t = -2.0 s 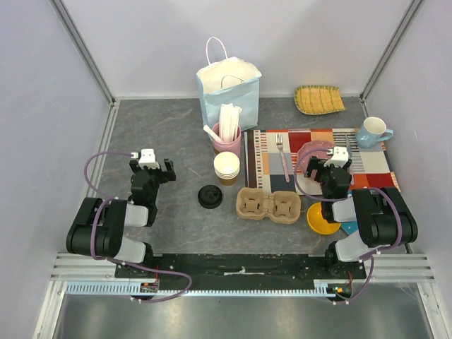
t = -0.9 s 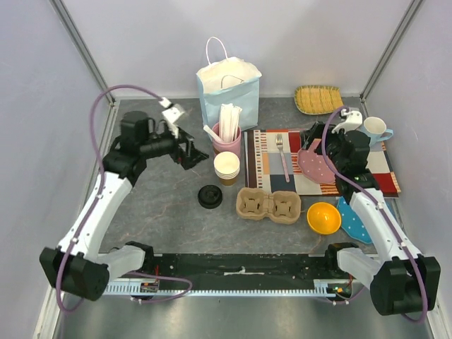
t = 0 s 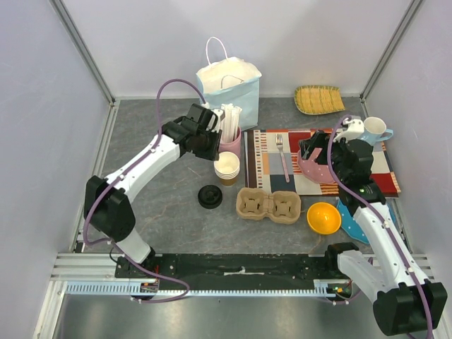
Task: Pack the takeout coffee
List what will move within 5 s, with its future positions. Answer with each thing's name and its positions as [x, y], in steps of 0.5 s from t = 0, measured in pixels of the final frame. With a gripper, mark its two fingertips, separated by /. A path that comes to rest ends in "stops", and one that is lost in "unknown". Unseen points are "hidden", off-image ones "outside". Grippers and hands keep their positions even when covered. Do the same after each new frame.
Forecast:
robot's left gripper: [214, 157]/[218, 158] [215, 155]/[217, 156] [214, 154]/[218, 155] [215, 157]/[216, 157] [215, 157]/[215, 157] [219, 152]/[219, 152] [221, 158]/[221, 158] [222, 162]/[222, 162] [223, 162]/[223, 162] [223, 160]/[223, 160] [222, 150]/[222, 150]
robot's right gripper: [301, 141]/[324, 143] [301, 143]/[324, 144] [301, 143]/[324, 145] [301, 143]/[324, 145] [301, 143]/[324, 145] [297, 145]/[320, 146] [266, 160]/[285, 158] [239, 157]/[246, 156] [239, 162]/[242, 161] [236, 159]/[245, 156] [230, 154]/[247, 148]

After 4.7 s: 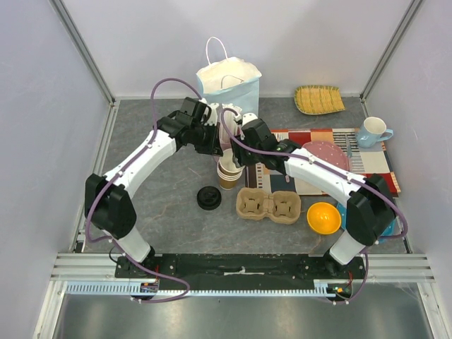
brown paper cup: [230, 164] [226, 151] [211, 181] [202, 218] [202, 229] stops
robot's left gripper: [222, 154]/[222, 154] [220, 139]/[220, 139] [203, 157]/[203, 157] [195, 212]/[195, 212] [200, 217]/[200, 217] [202, 199]/[205, 211] [190, 180]/[199, 184] [191, 191]/[200, 192] [194, 195]/[202, 196] [200, 193]/[203, 193] [202, 191]/[202, 191]
robot's right gripper: [234, 160]/[247, 155] [228, 141]/[248, 133] [234, 131]/[255, 122] [234, 140]/[254, 131] [235, 141]/[255, 132] [235, 142]/[255, 133] [235, 143]/[256, 132] [233, 146]/[253, 135] stops

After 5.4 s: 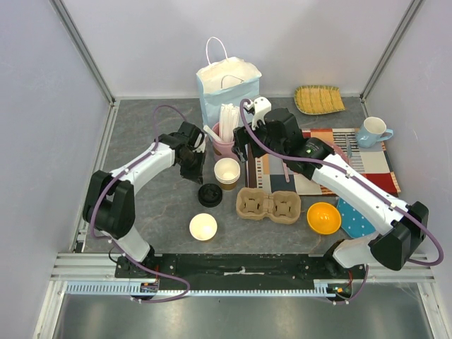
black cup lid: [210, 194] [210, 195] [210, 195] [210, 195] [209, 194] [208, 193] [208, 190] [204, 184] [204, 202] [202, 227] [202, 227]
robot's left gripper: [202, 182]/[202, 182] [210, 189]/[212, 190] [213, 196]/[216, 198] [217, 191]/[220, 196] [216, 194]/[218, 200] [216, 196]/[216, 196] [212, 189]/[212, 189] [208, 182]/[208, 182] [200, 220]/[200, 220] [199, 235]/[199, 235] [201, 235]/[201, 235]
robot's right gripper: [233, 149]/[254, 137] [233, 149]/[254, 138] [237, 152]/[257, 141] [238, 153]/[258, 142] [238, 152]/[259, 141] [238, 153]/[258, 142] [237, 154]/[258, 143] [237, 154]/[257, 143] [234, 155]/[254, 144] [229, 161]/[247, 151] [230, 165]/[249, 157]

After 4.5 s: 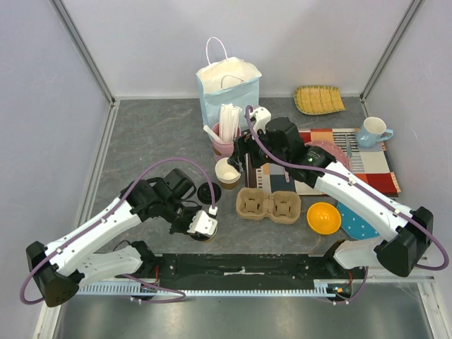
robot's left gripper: [199, 235]/[199, 235] [201, 234]/[201, 234] [201, 236]/[201, 236] [200, 237]/[200, 237] [203, 230]/[199, 238] [199, 214]/[199, 214] [195, 203]/[195, 203] [195, 223]/[195, 223] [194, 229]/[194, 229] [201, 215]/[201, 215] [207, 221]/[207, 221]
robot's right gripper: [229, 161]/[248, 150] [230, 165]/[249, 157] [230, 165]/[250, 157] [231, 165]/[250, 157] [231, 165]/[250, 157] [227, 176]/[228, 175] [208, 219]/[208, 219] [203, 221]/[203, 221] [206, 226]/[206, 226] [202, 217]/[202, 217] [209, 225]/[209, 225]

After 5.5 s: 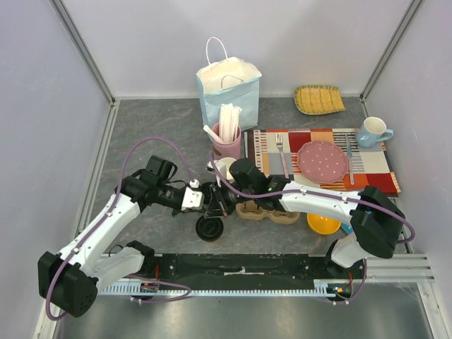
brown paper cup: [210, 228] [208, 228] [199, 218] [206, 212] [207, 210] [207, 212] [208, 209] [214, 195] [216, 199] [219, 205] [220, 207]
black cup lid: [210, 227] [209, 227] [203, 217] [214, 214] [216, 211] [215, 214] [216, 211] [223, 195] [224, 199] [225, 205] [226, 207]
robot's left gripper: [205, 212]/[205, 212] [207, 223]/[207, 223] [207, 208]/[207, 208] [199, 198]/[198, 210] [206, 191]/[197, 214] [208, 200]/[199, 221] [206, 208]/[200, 221] [215, 189]/[213, 203] [219, 195]/[215, 210] [220, 201]/[215, 216] [222, 204]/[216, 219]
robot's right gripper: [206, 215]/[206, 215] [210, 219]/[210, 219] [205, 204]/[205, 204] [208, 209]/[208, 209] [212, 208]/[222, 198] [223, 202]/[235, 192] [223, 203]/[238, 191] [224, 195]/[241, 185] [228, 179]/[237, 167] [231, 191]/[234, 176] [230, 191]/[230, 179]

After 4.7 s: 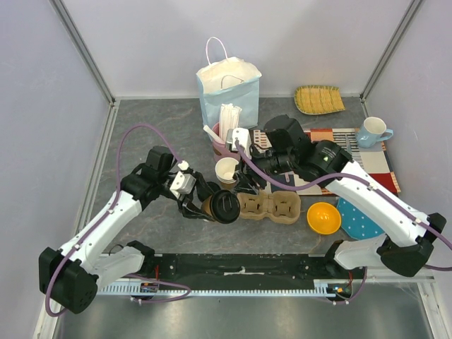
brown paper cup: [220, 207] [220, 207] [220, 208] [220, 207] [220, 207] [224, 210] [228, 216] [221, 218] [216, 220] stops
black cup lid: [225, 207] [226, 207] [226, 208] [226, 207] [225, 207] [228, 208] [231, 212] [222, 216] [215, 218] stops
robot's left gripper: [222, 203]/[215, 219] [222, 205]/[216, 220] [222, 204]/[216, 219] [222, 204]/[216, 219] [222, 204]/[216, 219] [224, 197]/[217, 219] [216, 194]/[211, 220] [192, 179]/[201, 203] [180, 172]/[196, 191] stops
robot's right gripper: [231, 190]/[233, 178] [230, 193]/[230, 180] [229, 197]/[229, 185] [228, 197]/[228, 189] [227, 196]/[227, 193] [228, 194]/[228, 192] [234, 201]/[235, 200] [226, 200]/[226, 199] [219, 207]/[220, 206] [214, 211]/[223, 199] [212, 211]/[220, 200]

